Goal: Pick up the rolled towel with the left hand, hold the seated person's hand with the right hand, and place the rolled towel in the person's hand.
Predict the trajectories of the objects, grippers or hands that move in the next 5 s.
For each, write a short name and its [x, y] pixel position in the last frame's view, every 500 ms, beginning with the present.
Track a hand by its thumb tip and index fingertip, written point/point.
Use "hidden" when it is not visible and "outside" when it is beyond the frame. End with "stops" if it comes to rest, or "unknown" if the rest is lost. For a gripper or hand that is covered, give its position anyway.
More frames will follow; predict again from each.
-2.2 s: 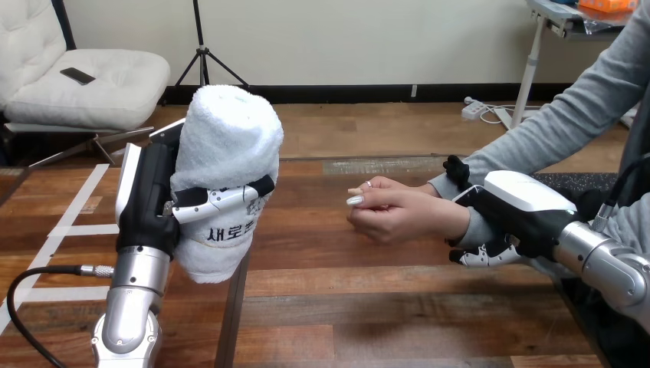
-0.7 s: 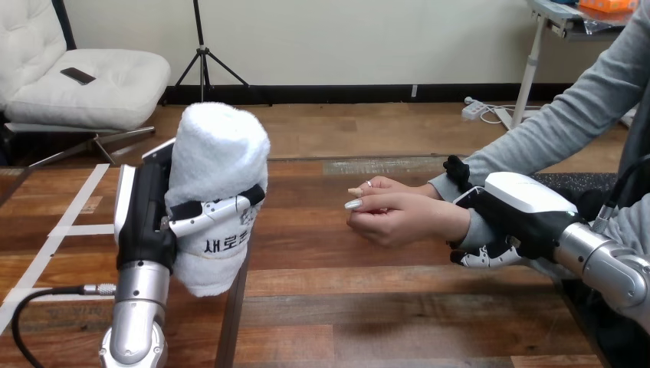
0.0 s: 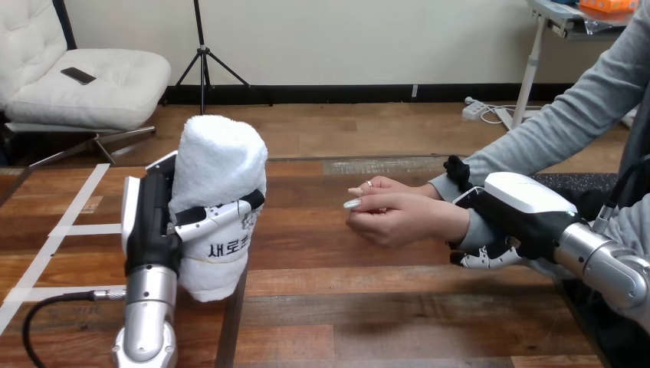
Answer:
rolled white towel: [217, 207] [226, 209] [238, 200] [249, 190] [255, 180] [257, 170] [259, 163] stops
left robot hand: [261, 196]/[233, 149] [269, 195]/[241, 152] [280, 187]/[252, 143] [291, 178]/[263, 133] [297, 169]/[268, 123] [300, 159]/[269, 114] [302, 151]/[270, 106] stops
right robot hand: [451, 258]/[448, 212] [450, 259]/[447, 213] [448, 259]/[446, 213] [447, 258]/[444, 213] [445, 258]/[442, 213] [442, 259]/[440, 213] [441, 259]/[437, 214] [440, 260]/[436, 216] [438, 262]/[434, 217] stops
human hand (nearer, receiving) on the left: [344, 205]/[346, 220] [343, 206]/[345, 221] [342, 207]/[345, 222] [342, 208]/[344, 223] [339, 207]/[335, 225] [334, 204]/[321, 228] [331, 202]/[310, 229] [328, 204]/[317, 222] [326, 208]/[315, 222] [325, 212]/[313, 222] [323, 216]/[312, 222]

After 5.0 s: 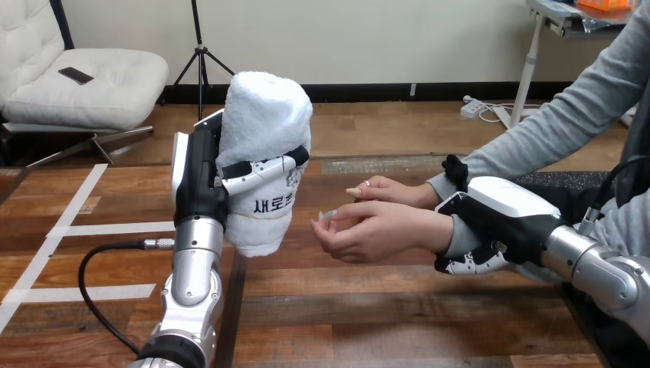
rolled white towel: [263, 163] [270, 164] [275, 166] [274, 166] [277, 166] [282, 166] [289, 165] [297, 164] [304, 163] [309, 163] [314, 165]
left robot hand: [306, 152]/[274, 107] [312, 154]/[280, 108] [316, 154]/[285, 109] [315, 153]/[284, 109] [319, 153]/[287, 109] [325, 153]/[293, 108] [332, 152]/[301, 107] [339, 151]/[308, 106] [346, 150]/[315, 106] [351, 150]/[320, 107] [357, 151]/[325, 109]
right robot hand: [436, 264]/[431, 220] [429, 264]/[425, 219] [424, 264]/[420, 218] [420, 263]/[416, 216] [414, 260]/[410, 214] stops
human hand (nearer, receiving) on the left: [323, 216]/[312, 222] [319, 211]/[299, 231] [317, 202]/[287, 238] [318, 180]/[274, 234] [312, 185]/[265, 229] [315, 189]/[263, 226] [321, 190]/[265, 224] [328, 190]/[269, 221] [334, 190]/[272, 217] [339, 189]/[278, 216] [344, 188]/[285, 215]

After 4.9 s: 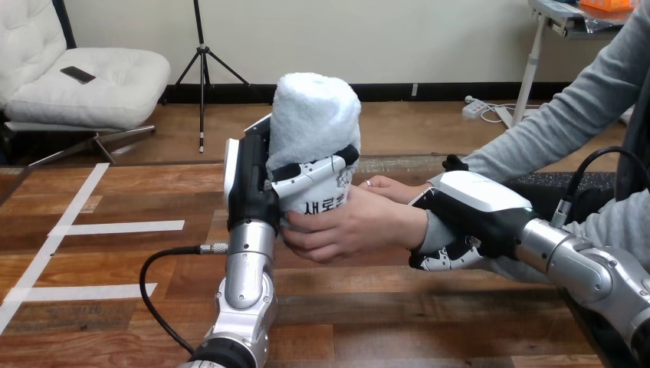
rolled white towel: [313, 164] [317, 168] [319, 170] [325, 174] [326, 174] [327, 173] [328, 169] [325, 169] [321, 171] stops
left robot hand: [355, 150]/[324, 108] [359, 155]/[328, 112] [361, 158]/[330, 115] [364, 163]/[336, 122] [347, 148]/[329, 118] [326, 126]/[320, 112] [303, 111]/[308, 103] [289, 115]/[296, 97] [275, 130]/[282, 97] [260, 142]/[266, 95] [247, 151]/[250, 89]
right robot hand: [409, 261]/[405, 213] [411, 262]/[407, 214] [412, 262]/[407, 215] [413, 263]/[408, 215] [414, 263]/[408, 215] [414, 262]/[408, 215] [414, 262]/[408, 215] [413, 262]/[408, 215] [411, 266]/[405, 213] [405, 269]/[402, 212] [395, 270]/[397, 211]
human hand (nearer, receiving) on the left: [343, 188]/[283, 215] [346, 190]/[289, 217] [348, 191]/[291, 220] [353, 195]/[296, 224] [353, 196]/[298, 224] [353, 195]/[299, 223] [354, 192]/[299, 221] [354, 191]/[298, 227] [352, 192]/[298, 231] stops

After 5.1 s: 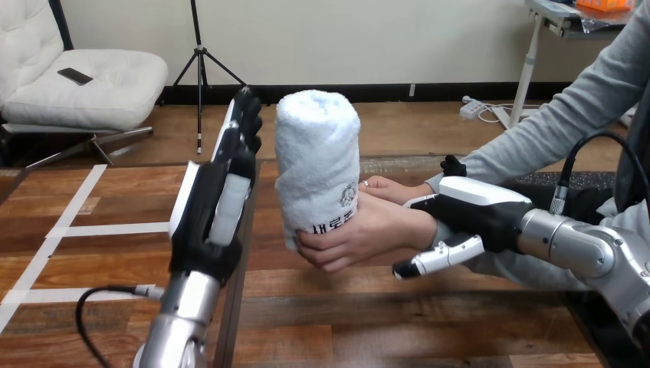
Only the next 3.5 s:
rolled white towel: [317, 174] [315, 174] [314, 178] [316, 181] [320, 180] [327, 181] [333, 182] [337, 183]
left robot hand: [245, 152]/[247, 88] [232, 181]/[239, 115] [212, 200]/[226, 139] [200, 208]/[215, 146] [199, 211]/[217, 143] [200, 213]/[224, 143] [201, 214]/[232, 143] [201, 216]/[237, 142]
right robot hand: [393, 270]/[396, 210] [391, 264]/[392, 209] [394, 263]/[393, 206] [404, 242]/[396, 190] [419, 211]/[400, 163] [438, 201]/[402, 141] [457, 192]/[405, 119] [468, 186]/[406, 106]
human hand (nearer, receiving) on the left: [349, 194]/[296, 234] [348, 193]/[295, 233] [348, 195]/[297, 237] [350, 197]/[301, 239] [354, 197]/[303, 237] [359, 198]/[309, 237] [364, 199]/[315, 237] [368, 199]/[319, 237]

